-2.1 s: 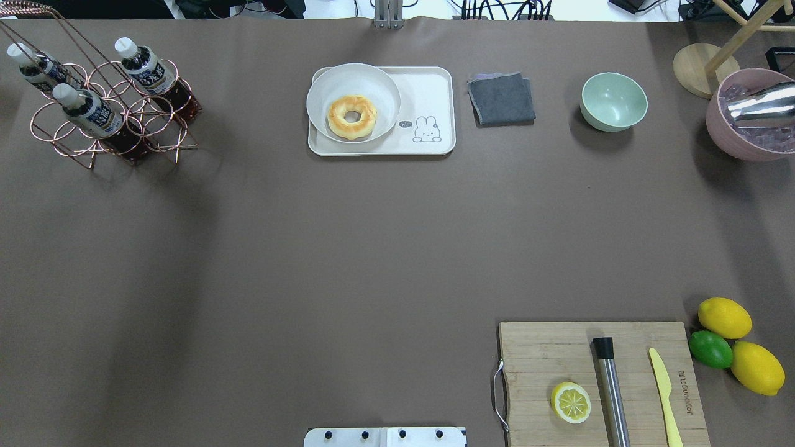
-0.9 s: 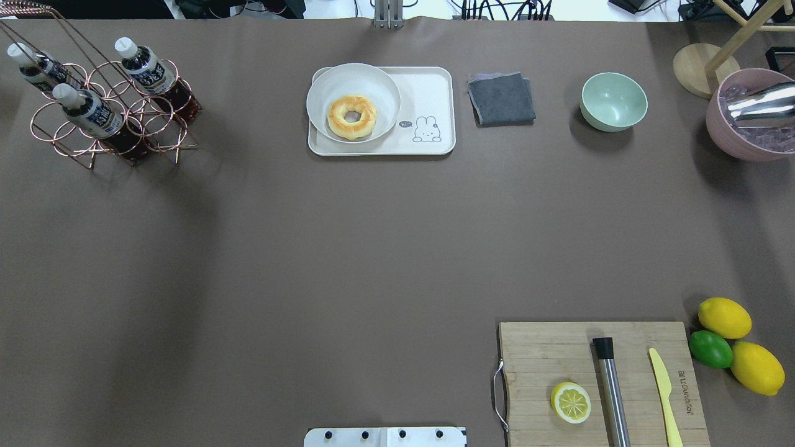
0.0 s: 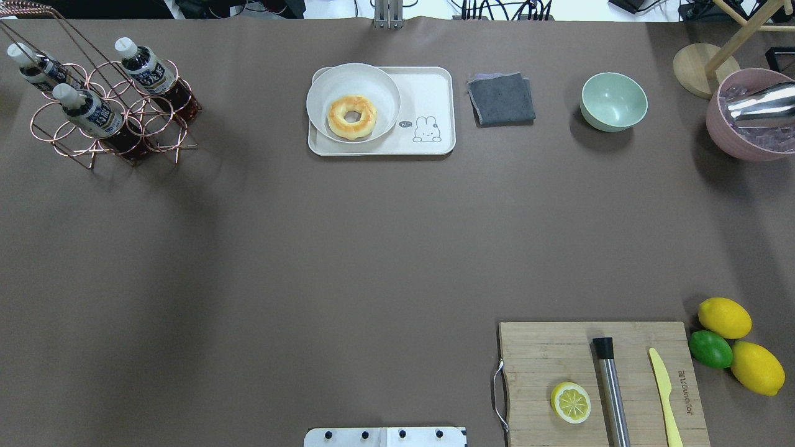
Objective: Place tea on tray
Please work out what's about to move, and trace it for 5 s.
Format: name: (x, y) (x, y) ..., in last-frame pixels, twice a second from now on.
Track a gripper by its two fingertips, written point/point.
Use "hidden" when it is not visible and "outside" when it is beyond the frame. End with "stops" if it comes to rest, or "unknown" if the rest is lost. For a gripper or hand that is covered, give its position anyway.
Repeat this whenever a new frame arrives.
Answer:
tea bottle with white cap: (104, 124) (104, 124) (104, 124) (104, 124) (104, 124) (104, 124) (99, 119) (85, 105) (108, 115) (182, 162) (260, 211)
tea bottle with white cap: (57, 81) (57, 81) (57, 81) (57, 81) (57, 81) (57, 81) (57, 85) (57, 97) (58, 103) (60, 104) hidden
robot's left gripper: outside outside outside/(1, 103) (22, 91)/(73, 91) (41, 93)/(85, 93) (49, 91)/(87, 91) (59, 91)/(78, 91) (37, 69)/(58, 69) (25, 56)/(51, 56) (147, 126)/(171, 122) (228, 183)/(250, 179)

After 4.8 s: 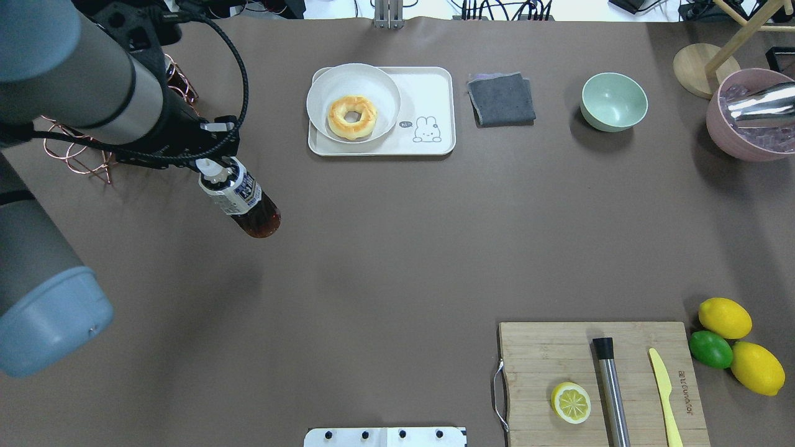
tea bottle with white cap: (240, 199) (291, 229) (334, 233) (364, 240) (373, 243) stops
robot's left gripper: (202, 164)/(225, 160) (259, 198)/(281, 194) (311, 203)/(332, 200) (343, 214)/(363, 211) (351, 220)/(372, 217) (337, 220)/(391, 212) (289, 185)/(347, 183) (188, 132)/(244, 137) (132, 105)/(187, 114) stops
robot's right gripper: outside outside outside outside outside outside (743, 97)/outside (540, 133)/(597, 147) (388, 182)/(450, 191) (355, 206)/(412, 208) (352, 221)/(397, 222)

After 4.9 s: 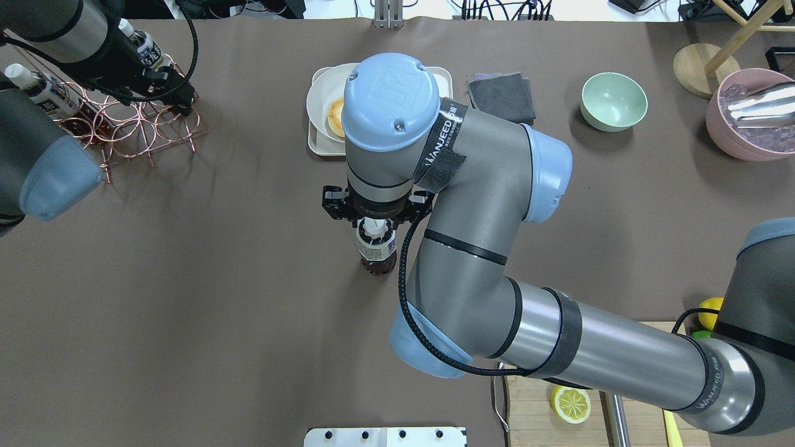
tea bottle with white cap: (376, 243) (376, 239) (404, 143) (439, 81) (438, 66) (430, 73) stops
robot's left gripper: (130, 99)/(184, 109) (130, 98)/(184, 108) (92, 110)/(148, 119) (52, 125)/(111, 134) (49, 127)/(108, 135) (48, 127)/(108, 135) (48, 127)/(107, 135) outside/(58, 118) outside outside outside
robot's right gripper: (351, 219)/(398, 221) (364, 222)/(385, 223) (388, 132)/(408, 133) (435, 44)/(452, 44) (433, 32)/(451, 32) (420, 37)/(438, 37) (414, 38)/(442, 38) (477, 2)/(527, 2) (685, 10)/outside outside outside

